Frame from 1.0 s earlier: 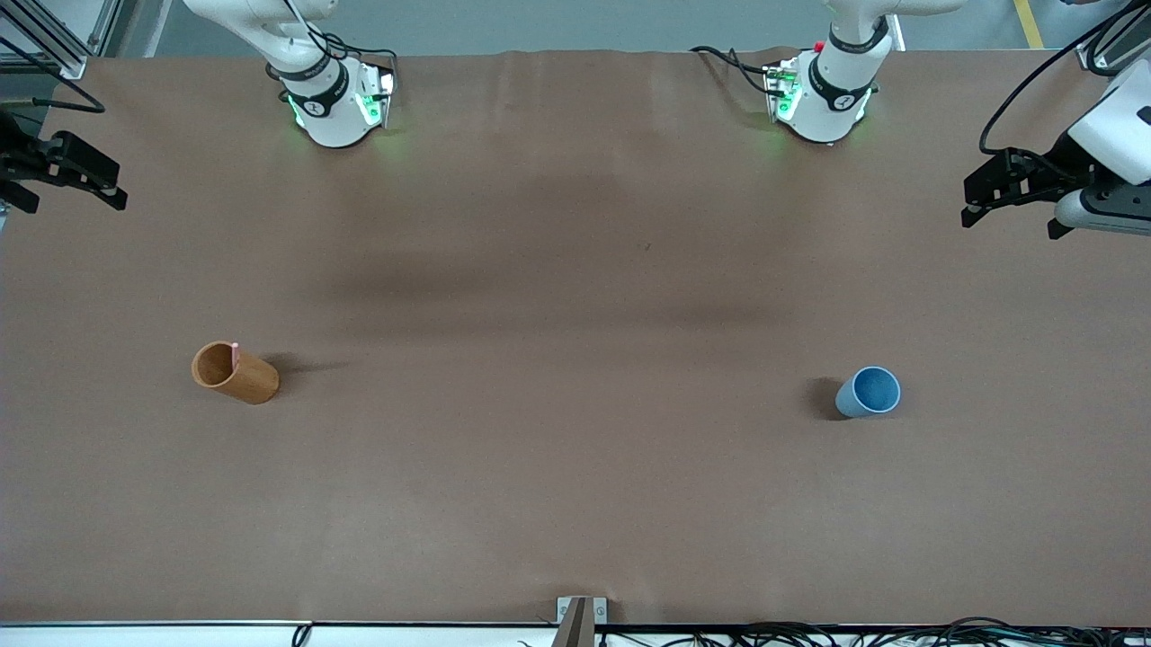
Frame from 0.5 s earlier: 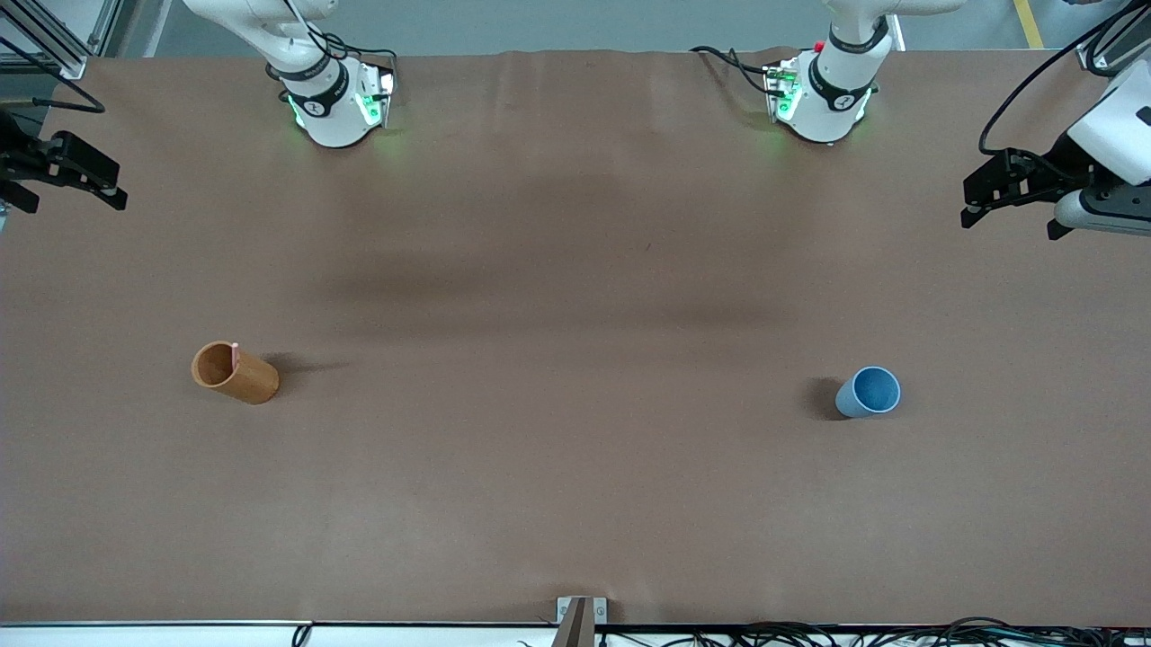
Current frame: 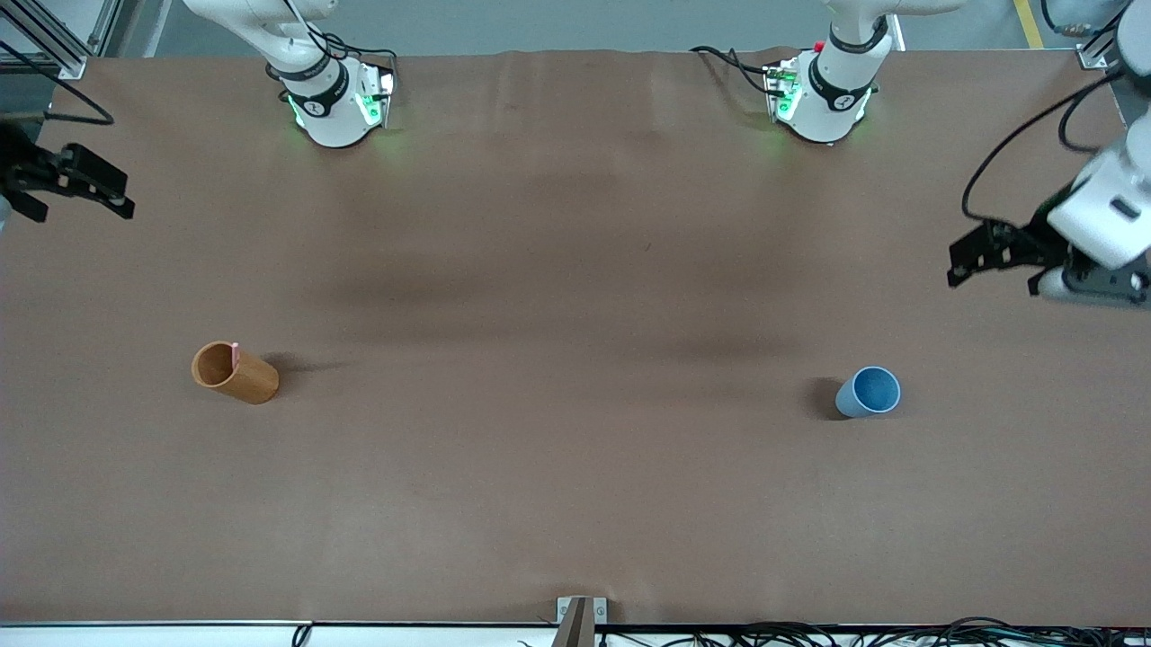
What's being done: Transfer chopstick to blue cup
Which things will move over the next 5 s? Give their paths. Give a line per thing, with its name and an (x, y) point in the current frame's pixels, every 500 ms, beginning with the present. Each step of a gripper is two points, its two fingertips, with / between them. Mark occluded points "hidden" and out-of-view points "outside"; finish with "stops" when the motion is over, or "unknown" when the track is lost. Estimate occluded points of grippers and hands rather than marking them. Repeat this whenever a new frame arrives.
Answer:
blue cup: (869, 392) (869, 392) (869, 392) (868, 392) (859, 394) (793, 394) (672, 360) (602, 334) stops
pink chopstick: (241, 363) (241, 363) (241, 363) hidden hidden hidden hidden (217, 356) (186, 318) (155, 280) (212, 265)
robot's left gripper: (952, 284)/(1025, 292) (915, 388)/(974, 391) (868, 386)/(919, 388) (863, 389)/(898, 390) (879, 397)/(882, 397) (816, 398)/(819, 398) (675, 352)/(677, 351) (612, 324)/(614, 323) (612, 324)/(615, 323) (604, 328)/(622, 322) (624, 335)/(677, 318)
robot's right gripper: (49, 217)/(129, 214) (133, 299)/(195, 296) (172, 336)/(211, 334) (206, 354)/(241, 350) (216, 352)/(244, 348) (220, 354)/(231, 352) (211, 352)/(219, 350) (152, 327)/(160, 326) (67, 237)/(75, 237) (70, 221)/(79, 221) (124, 228)/(132, 227)

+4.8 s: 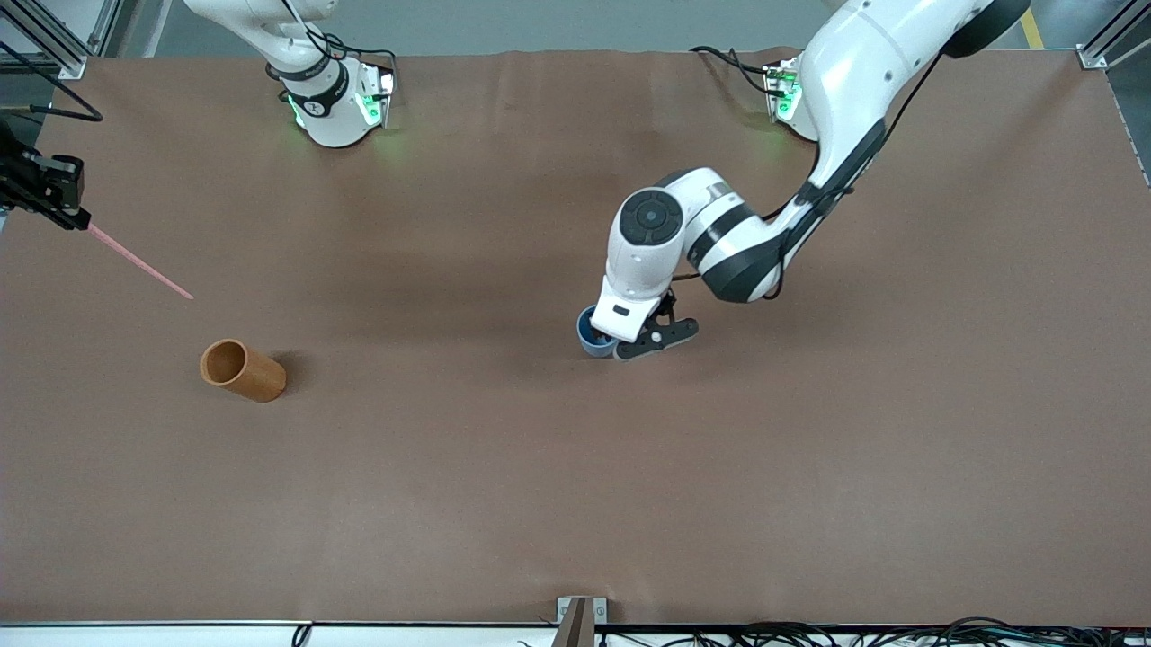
pink chopstick: (138, 261) (293, 270) (447, 278) (575, 287) (584, 296) (591, 304) (577, 313) stops
robot's left gripper: (606, 334)/(641, 322) (680, 336)/(738, 320) (829, 316)/(895, 312) (932, 255)/(1009, 262) (947, 231)/(1028, 241) stops
robot's right gripper: (76, 222)/(84, 222) (251, 249)/(258, 249) (481, 239)/(488, 240) (571, 253)/(577, 254) (579, 260)/(585, 261) (582, 274)/(592, 274) (549, 285)/(591, 289) (388, 272)/(458, 284) (114, 238)/(195, 251) (50, 173)/(135, 178) (18, 198)/(101, 200)

